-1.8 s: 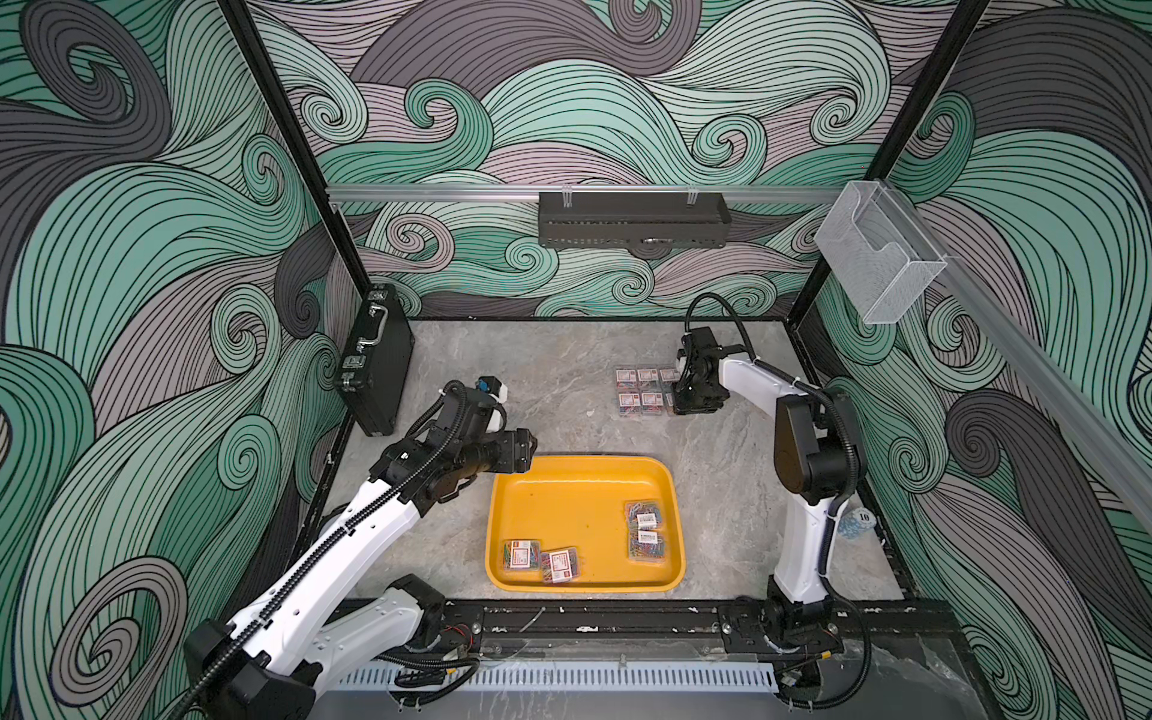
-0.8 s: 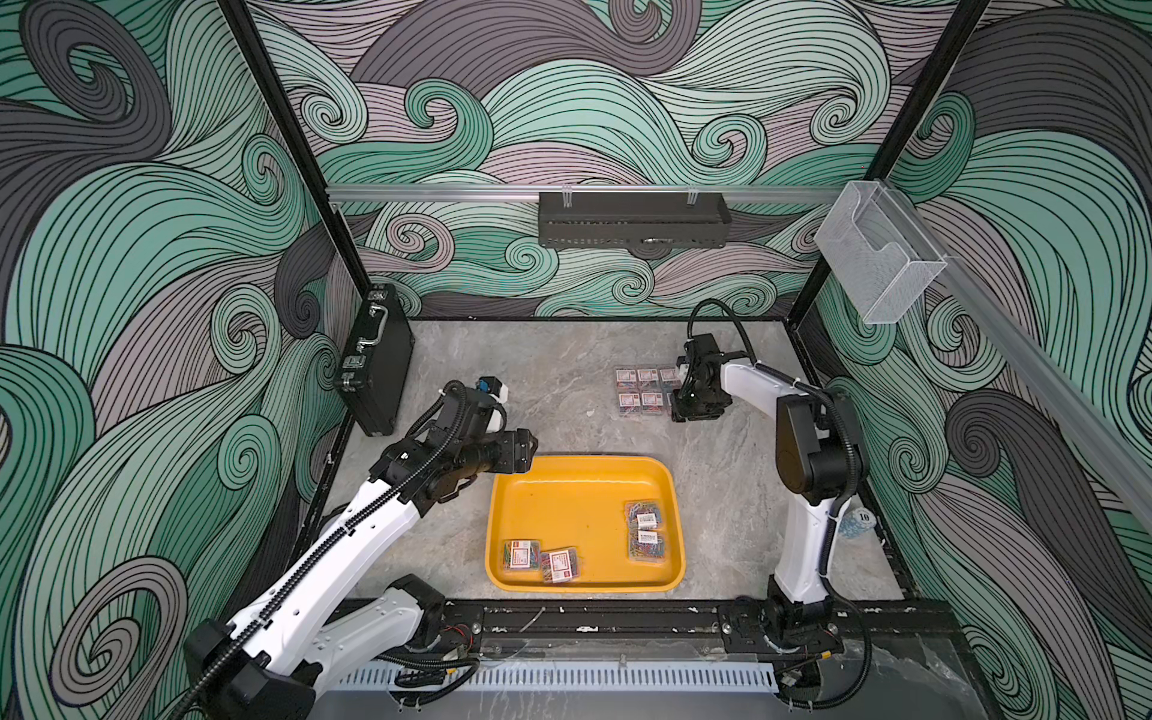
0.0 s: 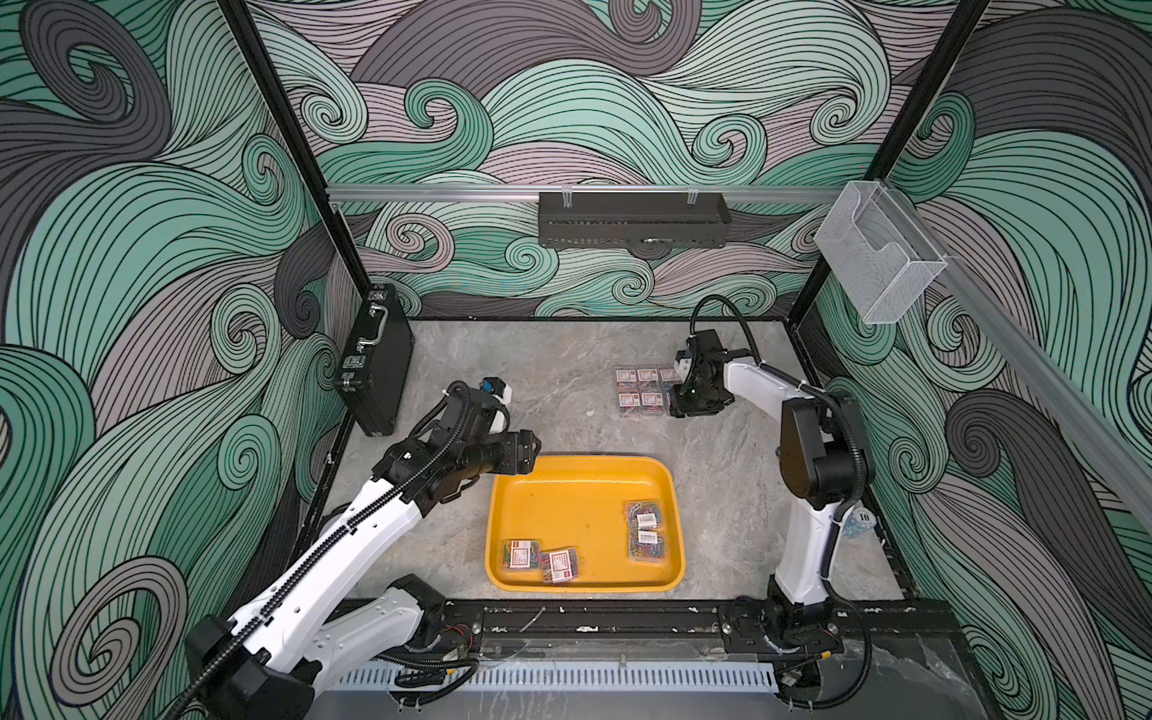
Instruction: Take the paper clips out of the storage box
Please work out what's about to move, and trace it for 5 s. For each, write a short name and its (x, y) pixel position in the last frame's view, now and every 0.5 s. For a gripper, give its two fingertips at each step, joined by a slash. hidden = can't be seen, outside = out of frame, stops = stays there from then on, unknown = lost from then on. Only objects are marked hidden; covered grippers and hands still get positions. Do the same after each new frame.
robot's left gripper: (503, 444)/(540, 446) (550, 473)/(587, 484) (597, 485)/(630, 510) (624, 496)/(648, 525) (633, 498)/(655, 526) (634, 504)/(652, 528) (633, 505)/(647, 524) (612, 498)/(626, 513) (578, 490)/(598, 507) (576, 493)/(597, 511) (578, 499)/(594, 513)
robot's right gripper: (672, 413)/(691, 411) (675, 419)/(696, 417) (683, 429)/(706, 428) (707, 437)/(732, 439) (720, 439)/(745, 443) stops

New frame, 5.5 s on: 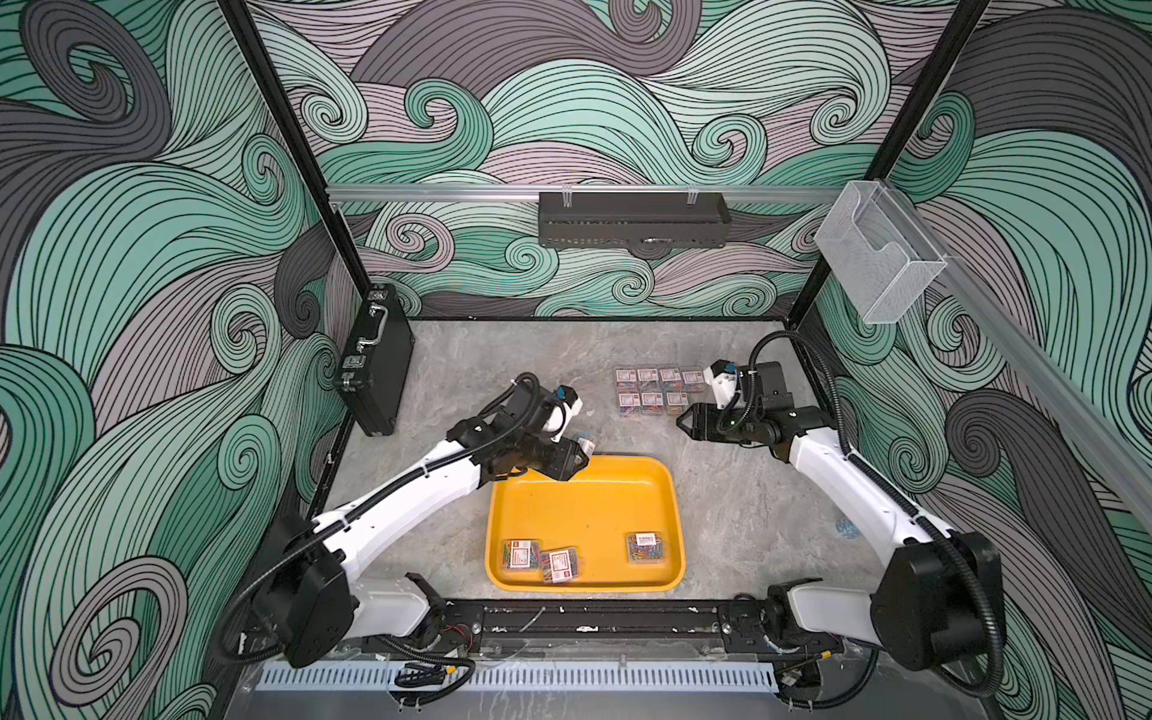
clear box of paper clips: (583, 448) (582, 401) (584, 390) (584, 392) (585, 396) (584, 416) (585, 463) (587, 509) (576, 513) (573, 508) (570, 506)
robot's left gripper: (568, 456)/(586, 464) (571, 412)/(584, 413) (577, 407)/(586, 410) (578, 408)/(586, 413) (580, 407)/(587, 412) (555, 409)/(574, 414) (514, 421)/(543, 419) stops
robot's right gripper: (677, 422)/(700, 425) (619, 390)/(636, 388) (586, 387)/(599, 379) (574, 388)/(579, 381) (573, 383)/(575, 378) (573, 387)/(581, 384) (574, 446)/(592, 440) (571, 505)/(591, 493) (554, 506)/(578, 488) (560, 522)/(583, 499) (606, 511)/(632, 497)

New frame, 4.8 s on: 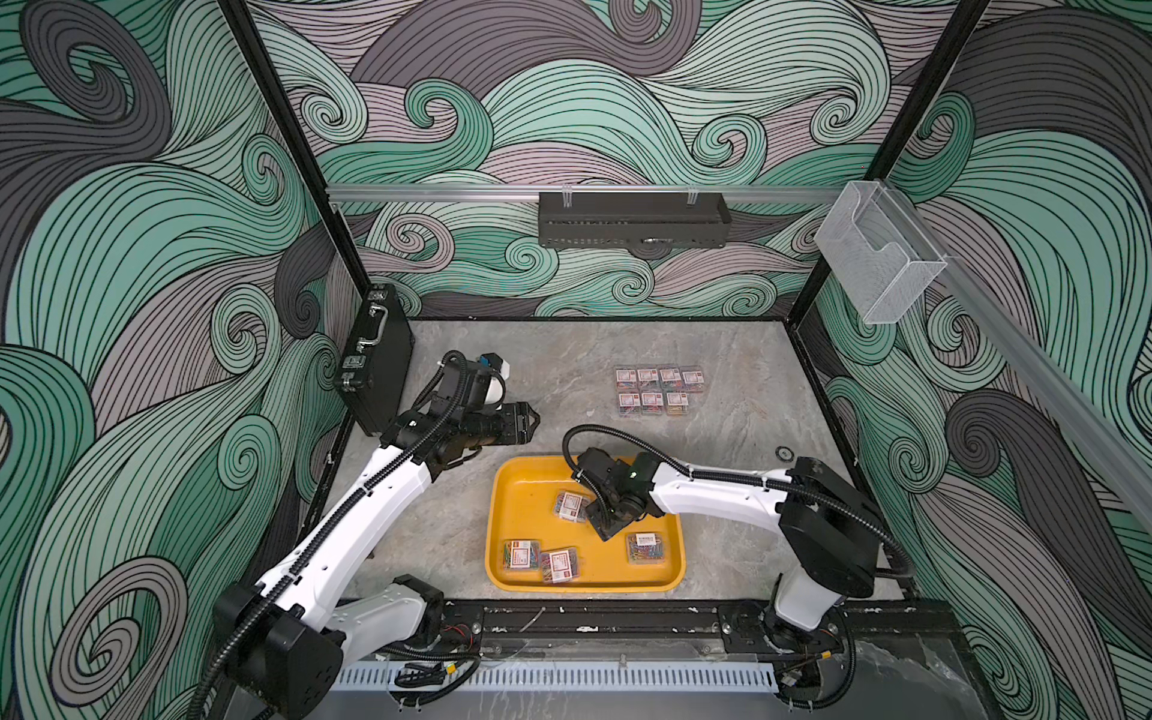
robot's left gripper: (509, 422)/(538, 420) (511, 423)/(541, 421) (511, 423)/(541, 421) (498, 419)/(530, 417) (485, 419)/(517, 416) stops
robot's right gripper: (597, 525)/(623, 506) (584, 520)/(607, 502) (563, 526)/(590, 505) (535, 519)/(563, 499) (516, 515)/(551, 489) (535, 511)/(568, 485) (586, 499)/(614, 478) (549, 498)/(579, 479) (560, 509)/(585, 492) stops

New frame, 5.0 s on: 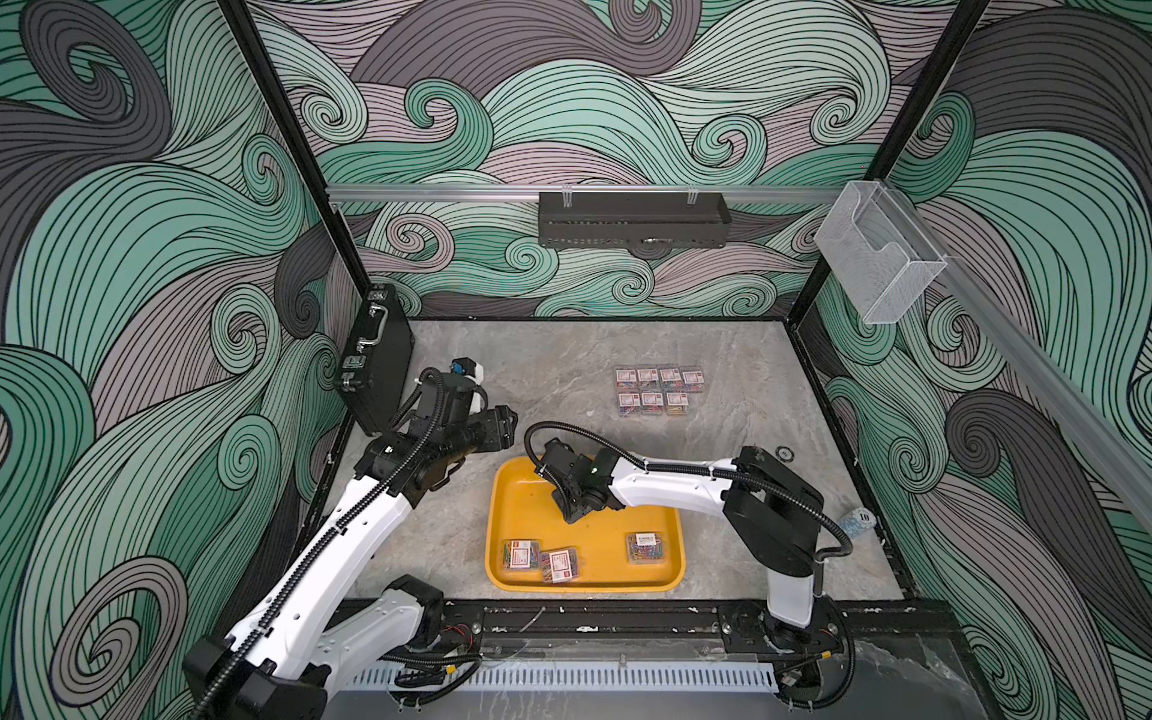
robot's left gripper: (483, 422)/(516, 418) (490, 424)/(522, 422) (526, 427)/(555, 435) (552, 437)/(579, 456) (549, 436)/(576, 454) (545, 438)/(573, 456) stops
robot's right gripper: (566, 505)/(586, 491) (568, 493)/(587, 480) (579, 467)/(599, 457) (615, 438)/(636, 432) (663, 419)/(685, 417) (693, 418)/(714, 417) (697, 413)/(718, 412) (694, 412)/(714, 411) (692, 407)/(712, 406) stops

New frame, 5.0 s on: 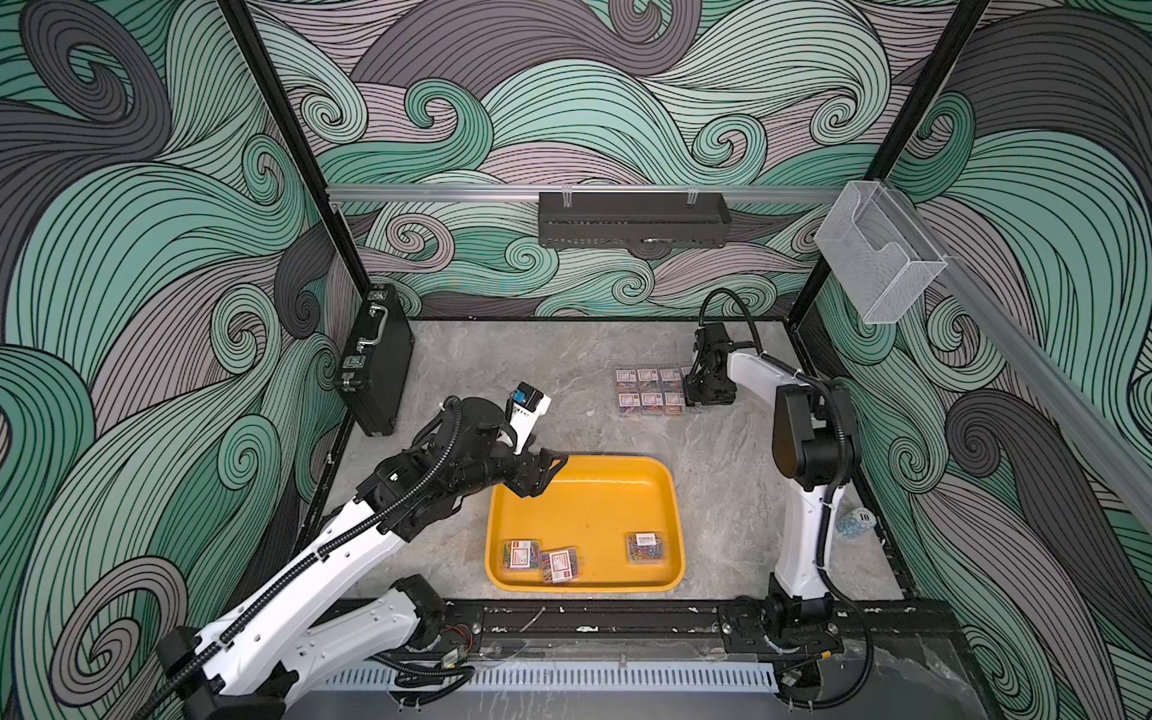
robot's left gripper: (539, 441)/(566, 460) (541, 442)/(569, 460) (541, 442)/(569, 460) (540, 442)/(568, 461) (540, 442)/(568, 461) (540, 442)/(568, 461) (544, 443)/(572, 461) (568, 474)/(595, 489) (606, 518)/(632, 543) (625, 533)/(645, 563) (632, 534)/(651, 564)
robot's right gripper: (688, 402)/(712, 401) (693, 388)/(717, 388) (694, 392)/(715, 395) (691, 396)/(712, 400) (688, 398)/(708, 402) (688, 396)/(708, 401) (700, 386)/(723, 389) (681, 408)/(704, 409) (683, 423)/(708, 425) (696, 422)/(723, 427) (701, 423)/(730, 429)

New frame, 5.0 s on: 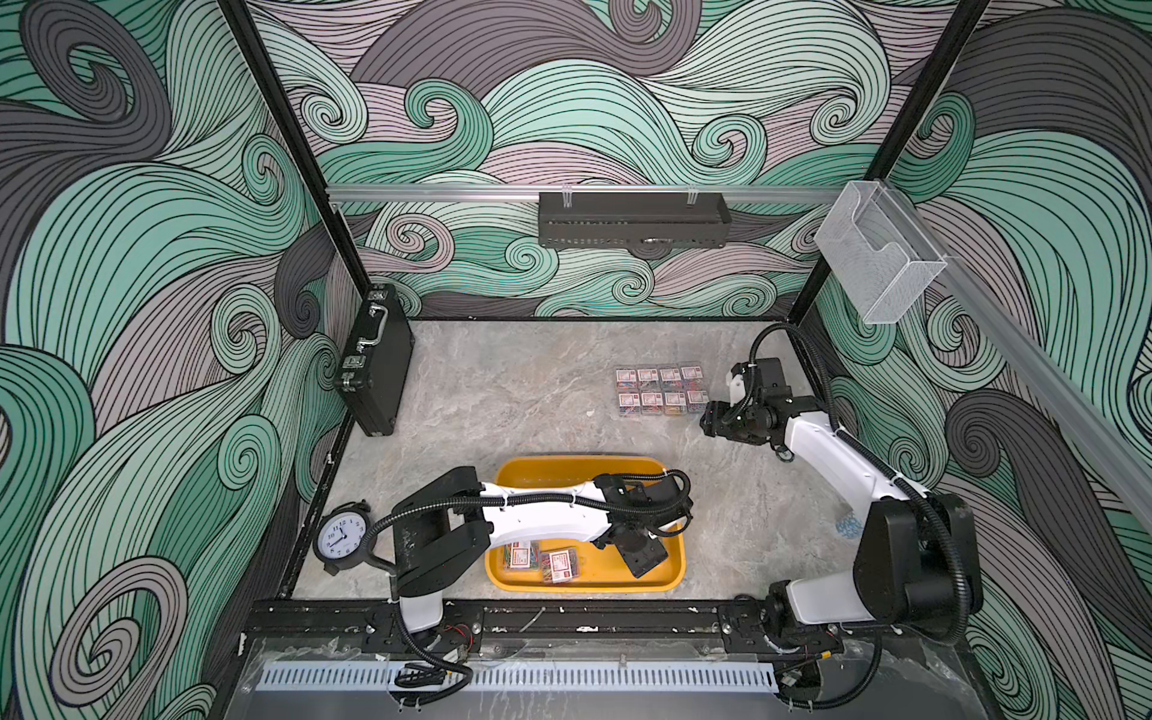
clear box of paper clips: hidden hidden hidden hidden hidden hidden hidden (630, 501) (621, 486) (598, 447) (583, 416)
robot's left gripper: (632, 534)/(651, 564) (628, 535)/(645, 563) (615, 516)/(632, 538) (599, 502)/(620, 522) (600, 494)/(622, 515) (609, 491)/(629, 512) (609, 496)/(628, 517) (609, 501)/(625, 518) (602, 498)/(618, 511) (579, 459)/(596, 464) (573, 436)/(586, 435)
robot's right gripper: (701, 423)/(730, 429) (700, 424)/(731, 430) (701, 425)/(731, 431) (701, 425)/(732, 431) (702, 426)/(734, 432) (703, 426)/(737, 432) (704, 426)/(739, 432) (704, 426)/(739, 432) (697, 424)/(730, 430) (663, 413)/(689, 415) (610, 408)/(628, 407)

